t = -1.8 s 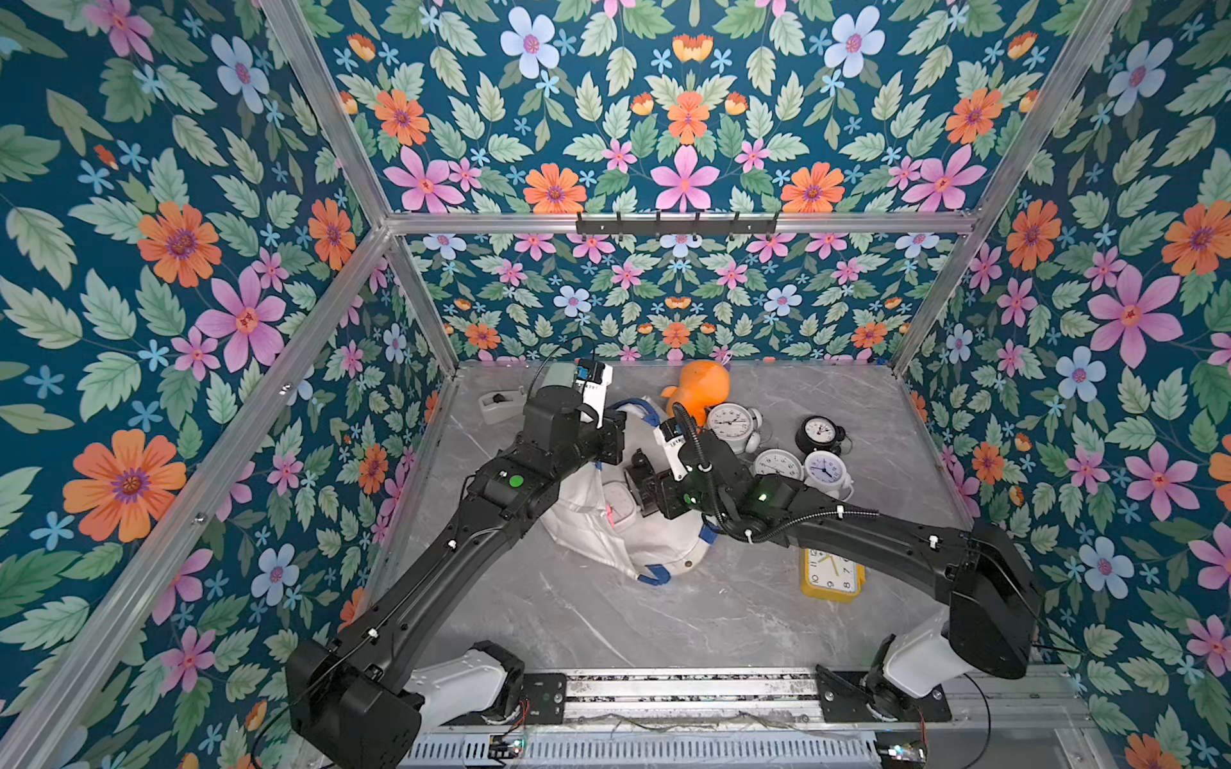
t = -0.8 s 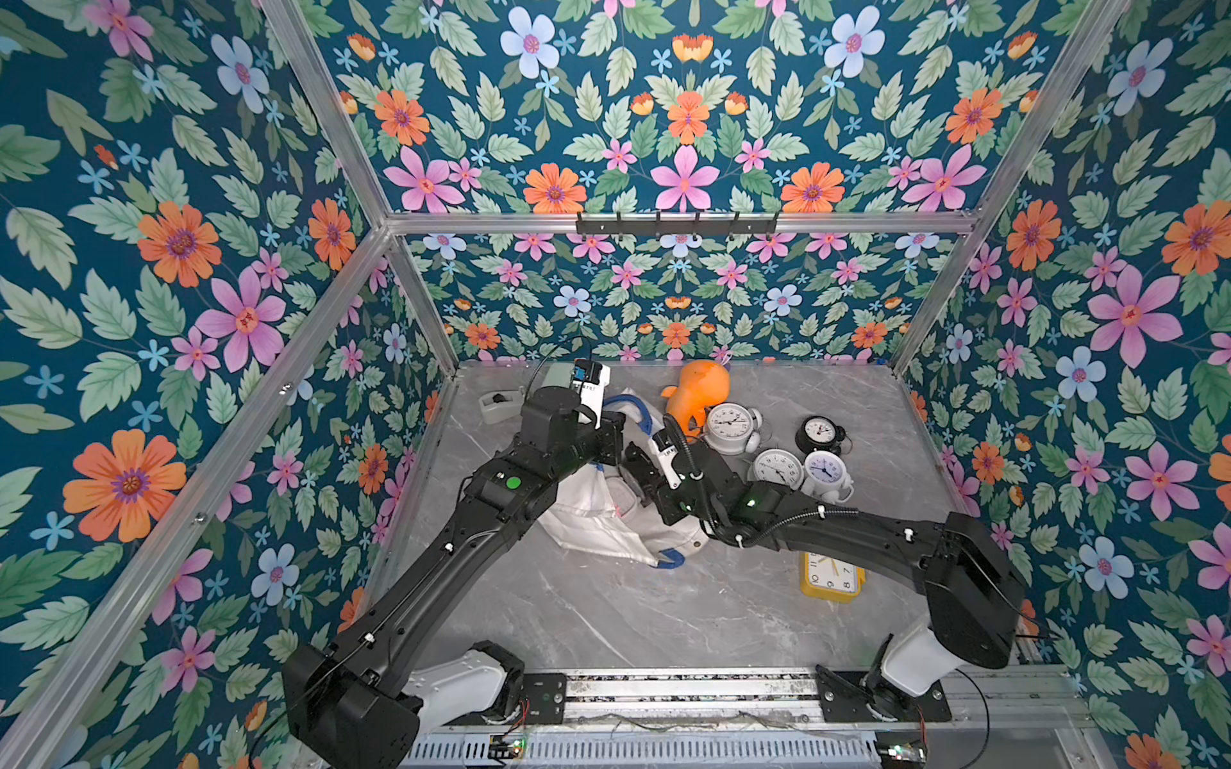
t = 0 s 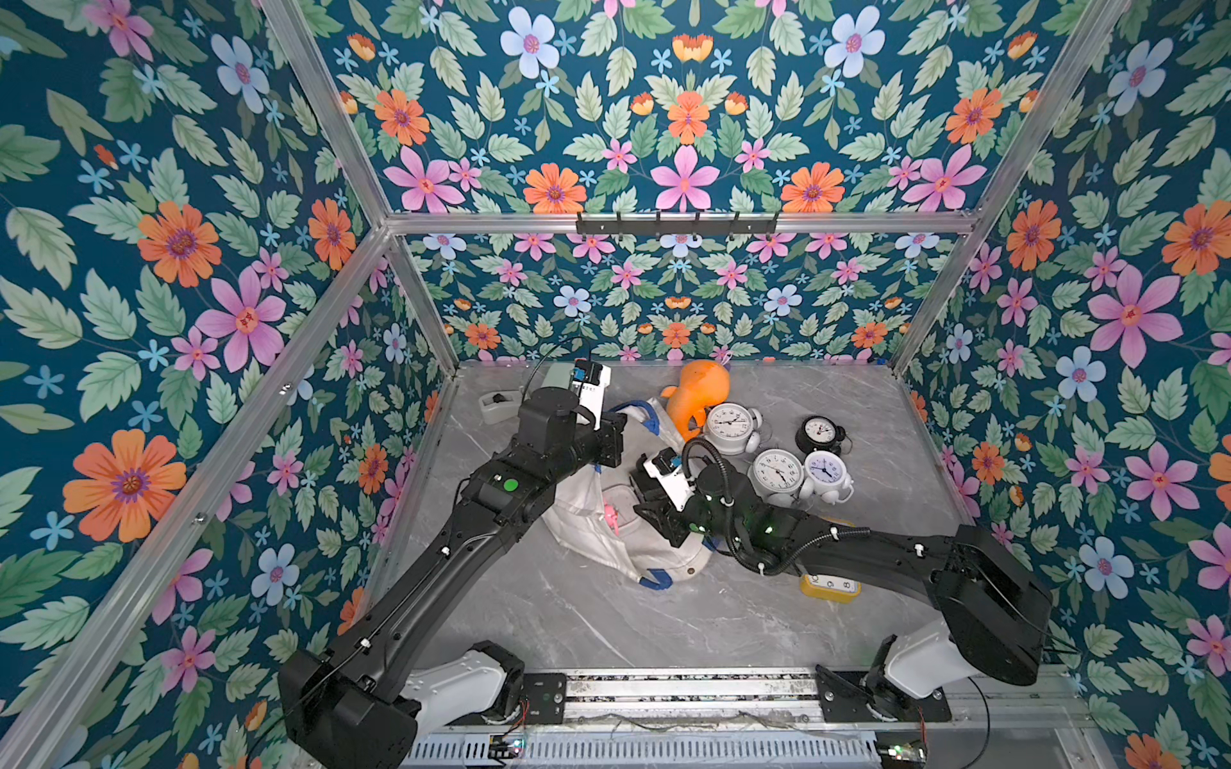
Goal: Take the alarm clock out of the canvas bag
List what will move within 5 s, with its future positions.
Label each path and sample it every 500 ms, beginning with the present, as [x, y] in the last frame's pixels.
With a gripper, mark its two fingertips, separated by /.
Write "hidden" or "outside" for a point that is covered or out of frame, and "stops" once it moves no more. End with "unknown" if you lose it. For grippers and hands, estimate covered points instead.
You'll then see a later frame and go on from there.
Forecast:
large black round alarm clock: hidden hidden hidden hidden [648, 499] [647, 509] [665, 511] [698, 502] [747, 511] [752, 531] [741, 545]
robot's left gripper: [625, 417]/[626, 417] [628, 419]/[629, 419] [629, 419]/[629, 419] [630, 420]/[630, 420] [629, 420]/[630, 420] [625, 417]/[626, 417] [618, 413]/[619, 413] [610, 413]/[610, 413] [609, 413]/[610, 413] [608, 413]/[608, 413] [595, 413]/[595, 413]
robot's right gripper: [635, 508]/[646, 496] [641, 485]/[657, 474] [645, 473]/[662, 463] [647, 469]/[653, 466] [652, 468]/[654, 466] [646, 478]/[648, 477] [665, 478]/[667, 477] [710, 461]/[711, 460] [763, 468]/[765, 467] [771, 496]/[773, 496] [752, 510]/[754, 510]

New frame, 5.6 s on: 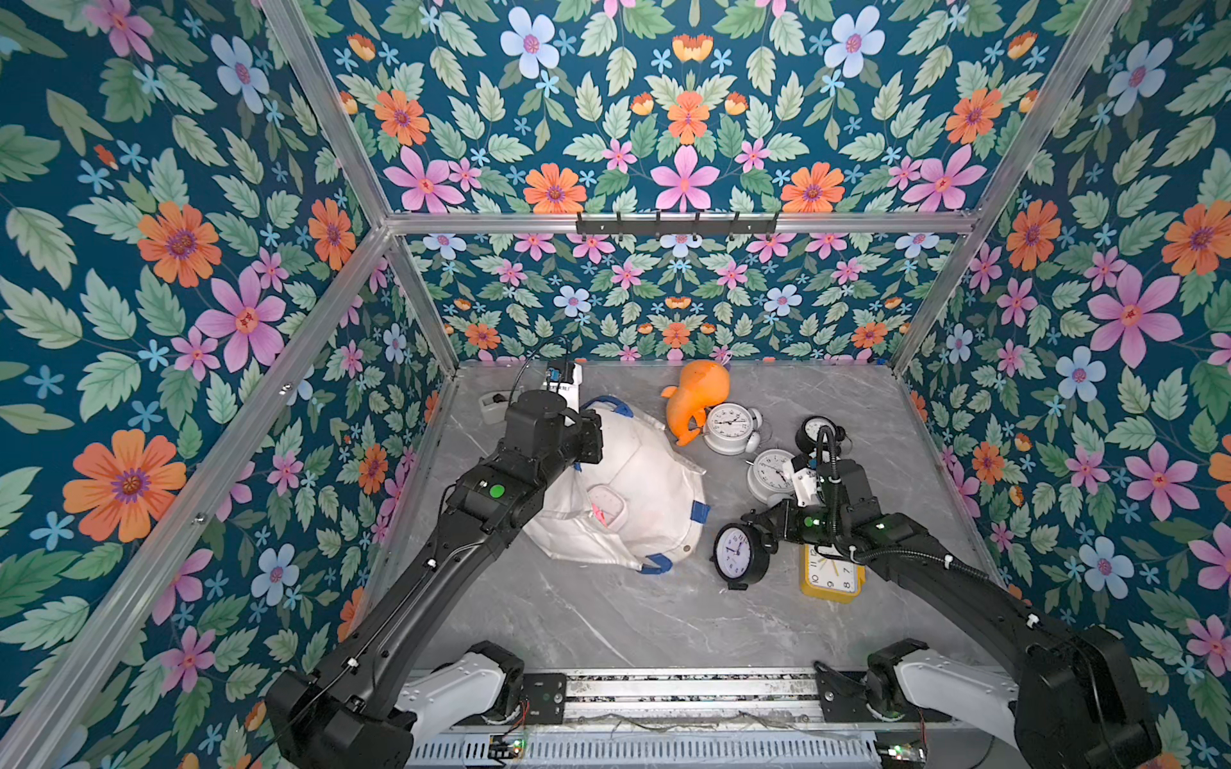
robot's left gripper: [592, 413]/[593, 413] [596, 414]/[597, 414] [596, 413]/[596, 413] [596, 413]/[596, 413] [596, 413]/[597, 413] [598, 413]/[599, 413] [613, 415]/[613, 415] [619, 419]/[620, 419] stops
robot's right gripper: [758, 519]/[759, 519] [761, 519]/[762, 519] [768, 522]/[769, 523] [772, 524]/[775, 525] [774, 523]/[779, 525] [777, 518]/[784, 522] [759, 486]/[766, 486] [666, 532]/[671, 520] [617, 527]/[626, 515] [613, 522]/[633, 507] [613, 528]/[642, 510]

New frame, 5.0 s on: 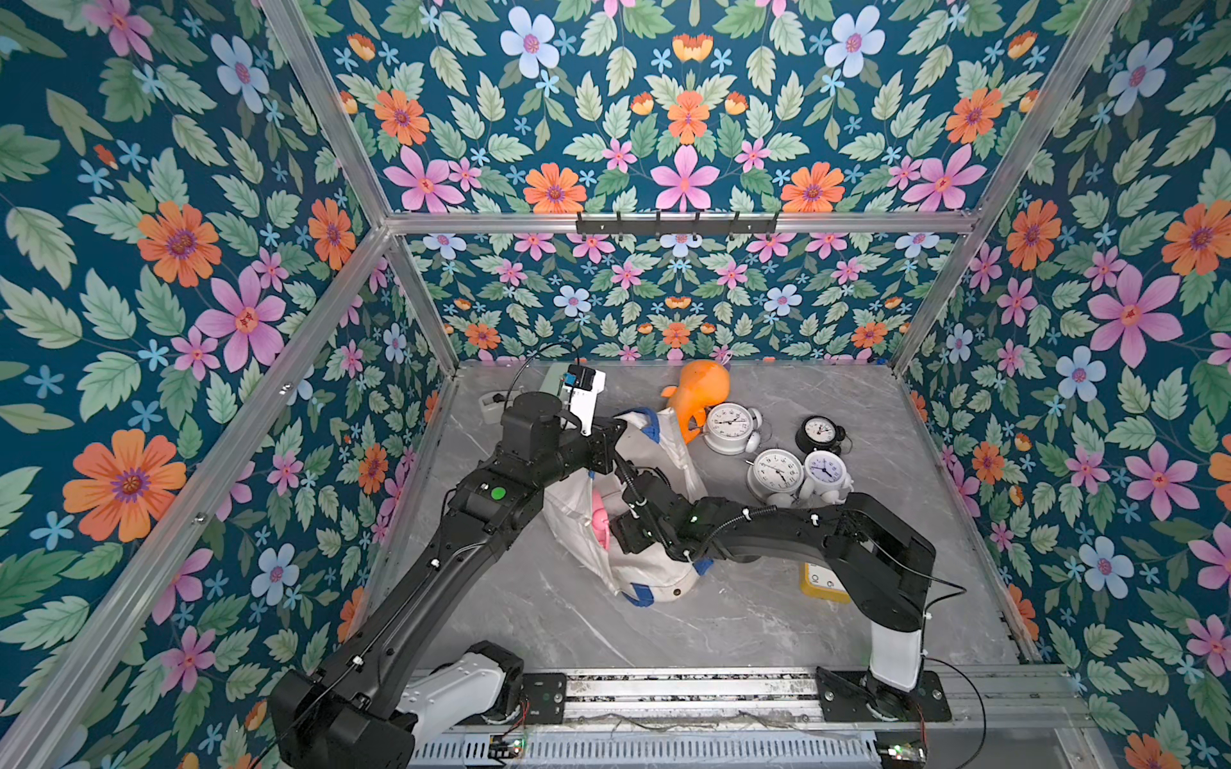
white square alarm clock: [623, 513] [623, 513] [627, 508] [632, 500] [631, 497] [633, 492] [631, 490] [667, 490] [711, 527] [754, 563] [748, 558]
robot's left gripper: [625, 423]/[626, 423] [626, 422]/[627, 422] [626, 419]/[627, 419] [628, 419]/[628, 419] [628, 418]/[628, 418] [618, 411]/[618, 411] [608, 413]/[608, 413] [593, 410]/[593, 410] stops
robot's right gripper: [613, 528]/[642, 510] [603, 529]/[642, 507] [624, 516]/[665, 498] [628, 511]/[669, 495] [629, 505]/[668, 489] [625, 506]/[664, 488] [619, 512]/[655, 489] [656, 515]/[691, 486] [726, 550]/[768, 531] [737, 580]/[781, 574] [724, 570]/[767, 565]

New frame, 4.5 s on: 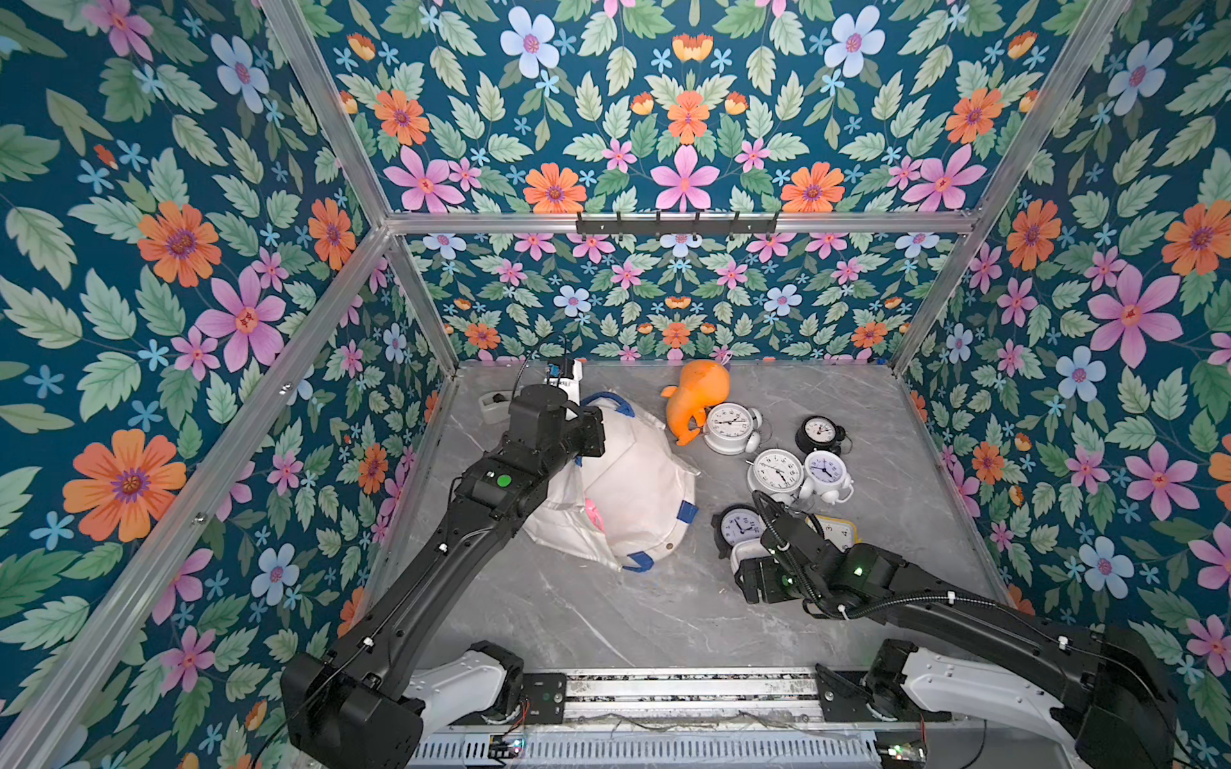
large black round alarm clock: [742, 533] [742, 533] [742, 533] [742, 533] [736, 517] [722, 496] stops
white square alarm clock: [754, 563] [748, 558] [752, 581] [758, 581] [752, 563] [750, 538] [750, 531] [756, 521] [760, 533] stops
robot's right gripper: [737, 580]/[781, 574] [724, 570]/[767, 565] [737, 600]/[781, 596] [738, 599]/[782, 597] [733, 574]/[776, 574] [727, 544]/[769, 545] [727, 538]/[769, 539] [735, 530]/[779, 529] [739, 543]/[782, 541] stops

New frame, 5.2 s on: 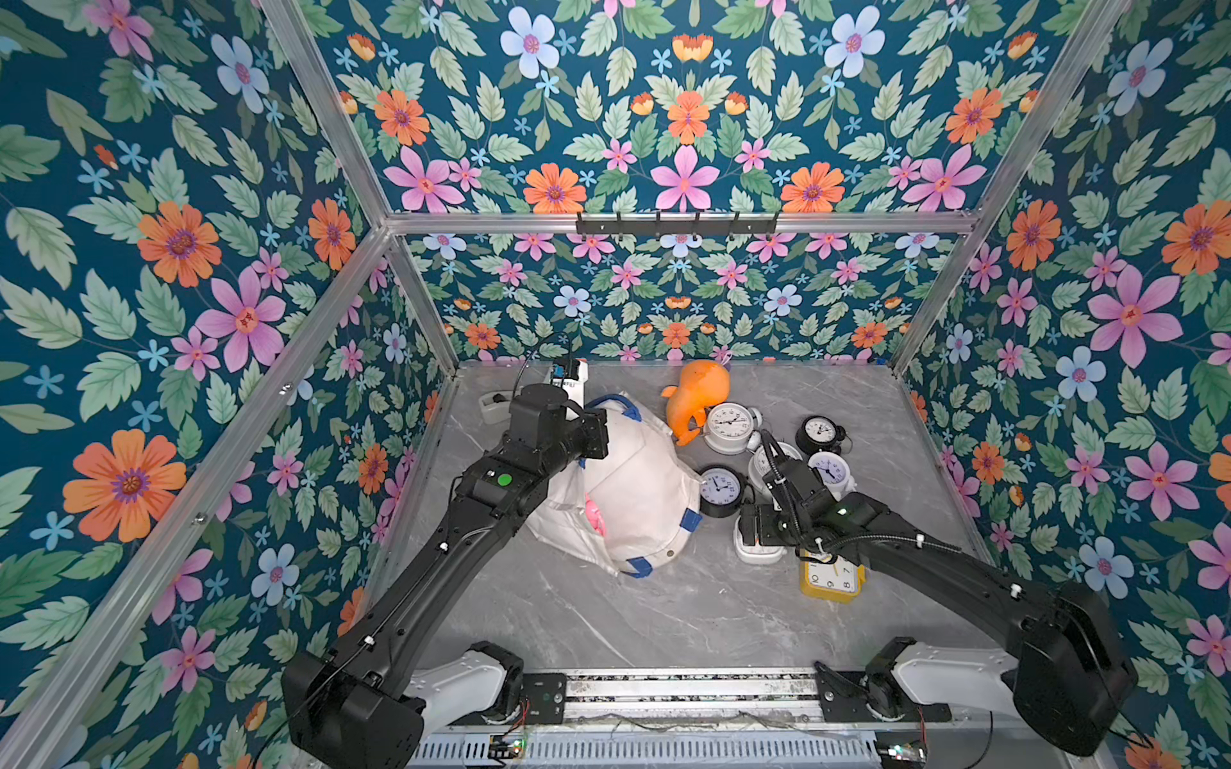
white canvas bag with blue handles: [615, 488] [621, 496] [626, 500] [629, 501] [631, 500] [631, 500] [629, 500] [625, 496] [623, 488] [639, 482] [643, 479]
pink twin-bell alarm clock: [589, 515] [594, 517] [600, 518] [607, 514] [611, 512] [610, 516] [610, 517] [621, 502] [652, 502] [734, 470] [782, 458]
robot's left gripper: [604, 413]/[605, 413] [618, 418]/[619, 418] [628, 420]/[628, 420] [632, 422]/[632, 422] [630, 421]/[631, 421] [626, 418]/[626, 419] [622, 417]/[623, 417] [617, 414]/[617, 414] [615, 405]/[615, 405] [640, 395]/[640, 394] [589, 407]/[589, 406]
robot's right gripper: [740, 526]/[787, 526] [682, 534]/[712, 504] [624, 531]/[652, 501] [609, 542]/[639, 515] [610, 537]/[633, 520] [616, 539]/[626, 532] [626, 532]/[627, 530] [638, 521]/[640, 520] [679, 520]/[680, 518] [756, 497]/[758, 496] [800, 488]/[802, 487]

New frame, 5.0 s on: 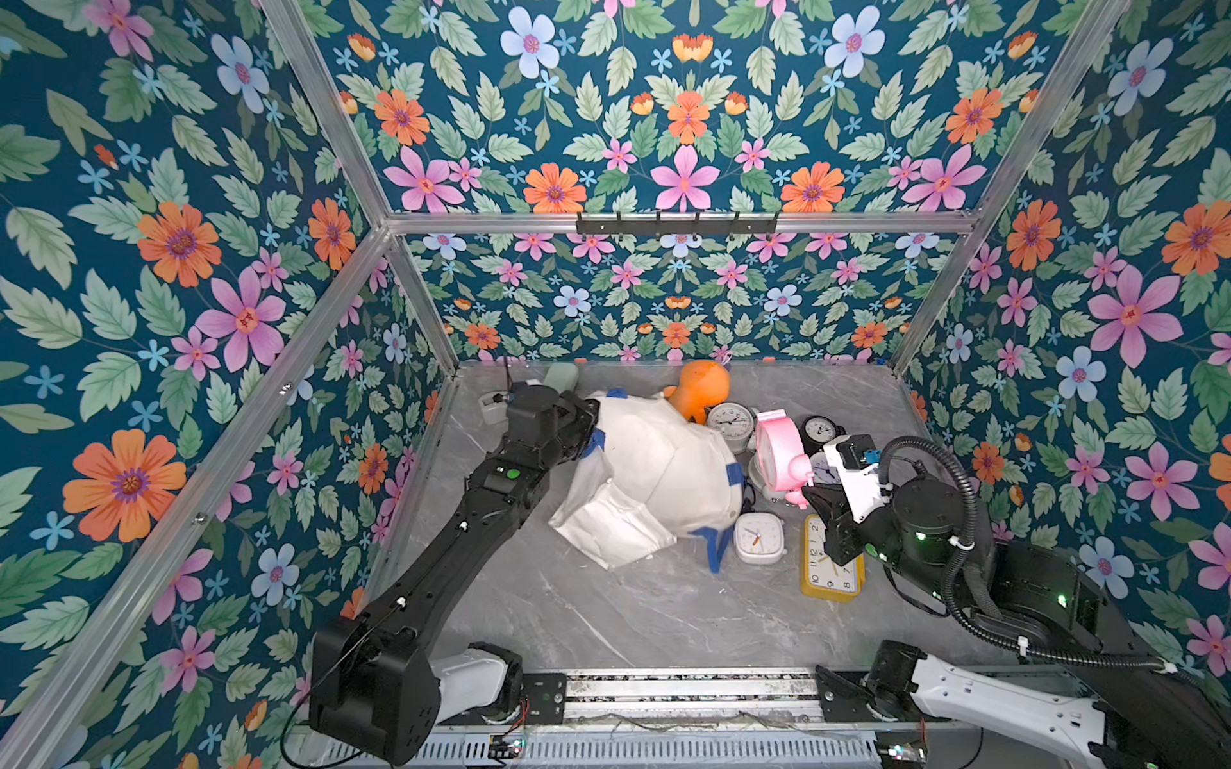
pink twin-bell alarm clock: [783, 458] [773, 469] [741, 516] [714, 550] [698, 568] [693, 576] [695, 578] [699, 570] stops
robot's left gripper: [596, 404]/[597, 404] [558, 424]/[558, 424] [567, 413]/[567, 413] [522, 415]/[540, 378] [483, 424]/[517, 393] [484, 429]/[518, 398] [485, 430]/[519, 399] [485, 433]/[519, 402] [487, 432]/[520, 401] [482, 434]/[519, 403] [442, 452]/[490, 426]
robot's right gripper: [800, 489]/[802, 487] [787, 490]/[789, 489] [757, 524]/[758, 523] [731, 550]/[733, 550] [716, 568]/[717, 568] [725, 578]/[726, 579] [731, 585]/[732, 586] [734, 581]/[736, 582] [742, 577]/[750, 581] [752, 542]/[765, 546] [788, 467]/[828, 472]

